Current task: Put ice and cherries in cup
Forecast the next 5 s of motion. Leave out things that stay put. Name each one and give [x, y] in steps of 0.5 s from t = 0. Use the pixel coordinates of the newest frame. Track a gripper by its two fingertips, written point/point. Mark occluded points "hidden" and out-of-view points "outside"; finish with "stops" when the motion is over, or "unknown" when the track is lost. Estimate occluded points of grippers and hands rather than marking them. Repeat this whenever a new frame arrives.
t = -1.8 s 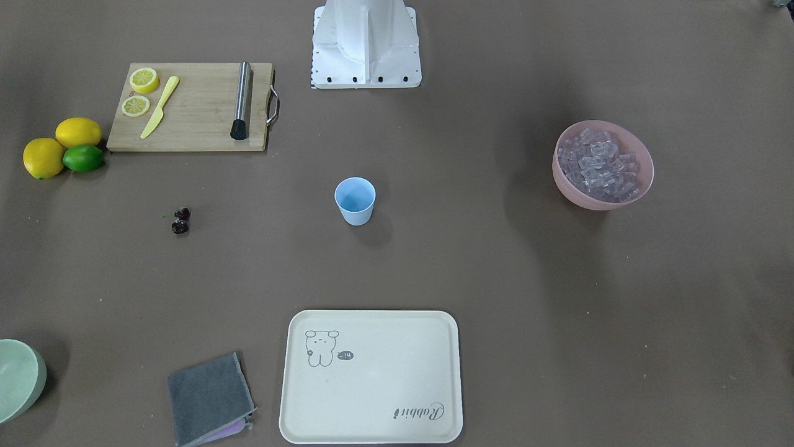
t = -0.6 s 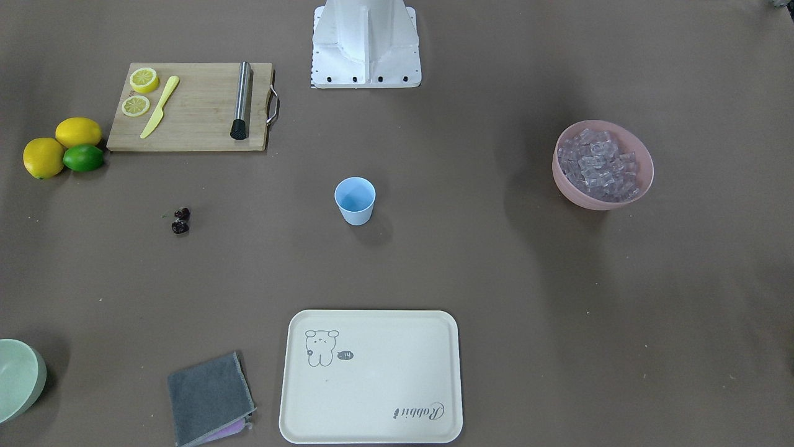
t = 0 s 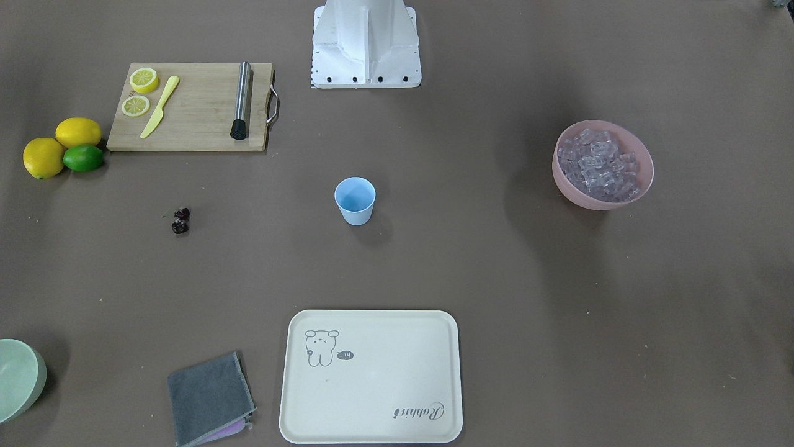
robot's left gripper: outside outside outside outside outside outside outside outside outside outside/[767, 170] [759, 189]/[706, 177]

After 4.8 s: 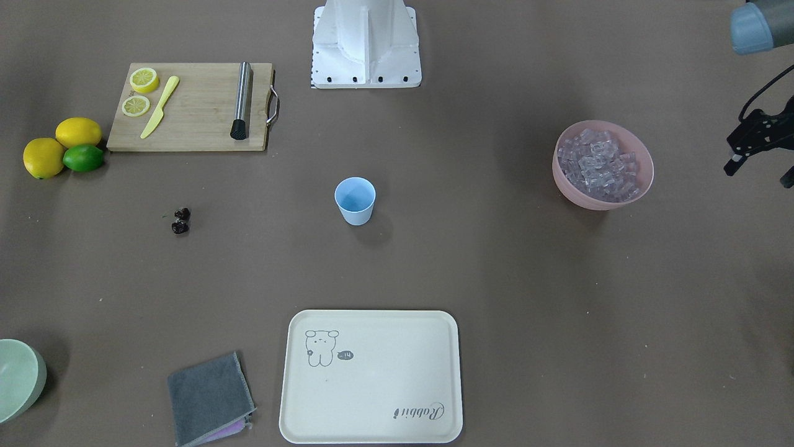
robot's left gripper: [782, 184]/[730, 173] [708, 186]/[660, 175] [661, 178]/[616, 168] [639, 176]/[595, 167] [632, 176]/[590, 167] [633, 180]/[591, 171] [633, 183]/[592, 174] [630, 187]/[592, 178] [627, 185]/[591, 176] stops

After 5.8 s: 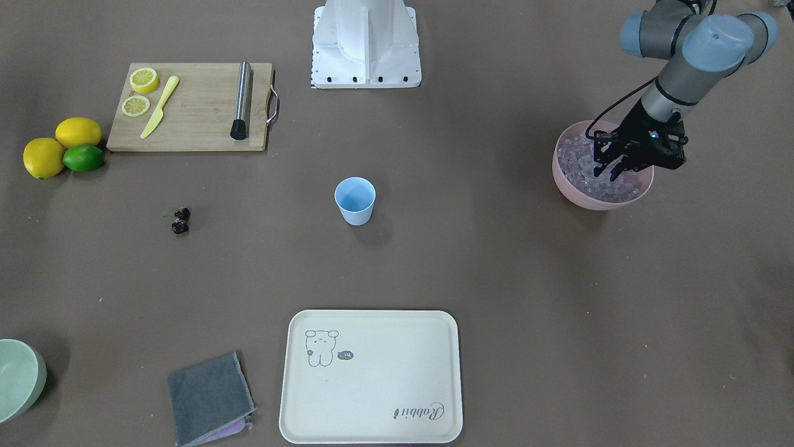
clear ice cube: [604, 176] [607, 168] [611, 160] [614, 152] [568, 167] [481, 173] [387, 177] [370, 184] [364, 192] [358, 200] [355, 205]
robot's left gripper: [613, 178]/[594, 173] [608, 176]/[596, 173] [616, 167]/[604, 164] [621, 153]/[609, 149] [574, 168]/[562, 162] [473, 175]/[461, 168] [392, 179]/[380, 173] [369, 190]/[357, 185] [364, 194]/[351, 188] [377, 187]/[335, 169] [439, 173]/[391, 158]

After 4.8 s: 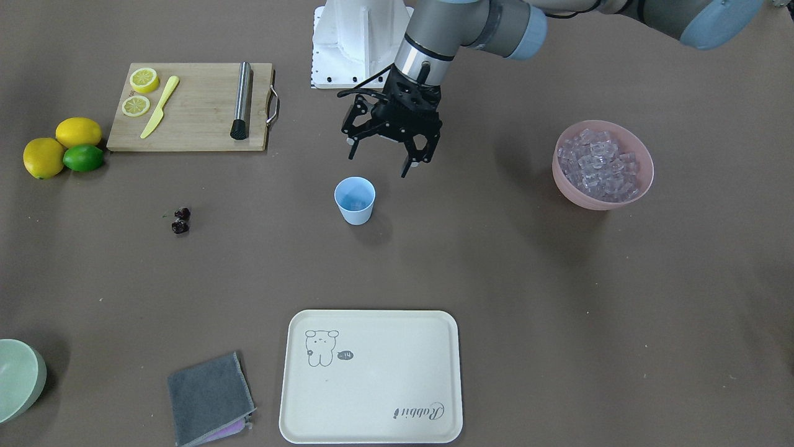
robot's left gripper: [401, 175]/[355, 158] [514, 179]/[465, 165] [589, 181]/[540, 170] [626, 150]/[578, 140] [649, 135]/[604, 128] [629, 138]/[587, 132] [627, 144]/[585, 138] [625, 148]/[583, 142] [625, 150]/[585, 143] stops

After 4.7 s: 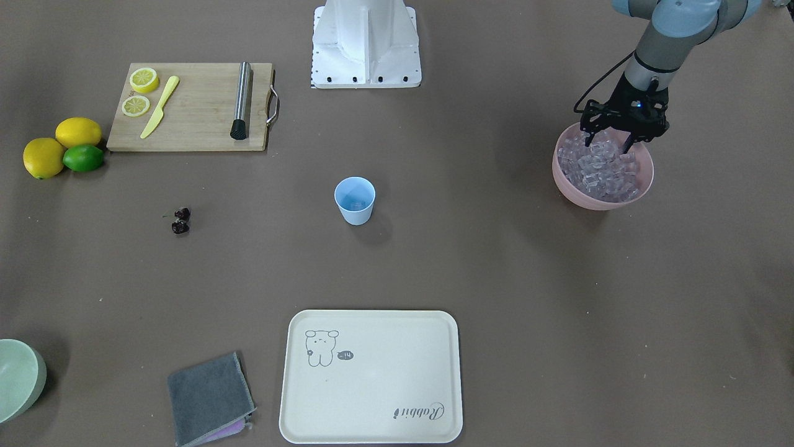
clear ice cube: [600, 150] [601, 150] [602, 150] [603, 150] [604, 149] [606, 148] [609, 146] [578, 149] [493, 161] [426, 172] [378, 181]
robot's left gripper: [622, 151]/[589, 145] [622, 152]/[590, 146] [622, 154]/[590, 148] [618, 153]/[593, 149] [616, 152]/[596, 149] [611, 149]/[600, 147] [615, 145]/[605, 143] [595, 149]/[584, 145] [483, 168]/[471, 163] [381, 167]/[369, 162] [362, 179]/[351, 174]

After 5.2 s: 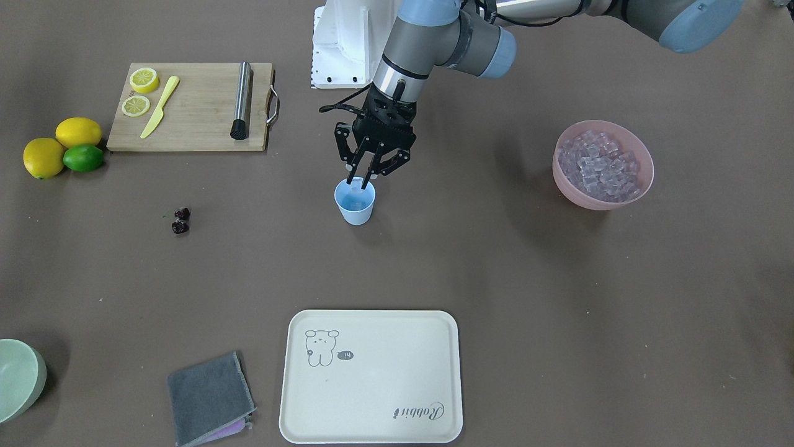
clear ice cube: [356, 185] [357, 194] [357, 202] stops
robot's left gripper: [363, 186]/[352, 182] [363, 196]/[352, 192] [379, 192]/[340, 178] [446, 169]/[397, 154] [579, 157]/[529, 145] [649, 140]/[601, 139] [613, 163]/[568, 161] [602, 171]/[557, 165] [625, 167]/[580, 158] stops

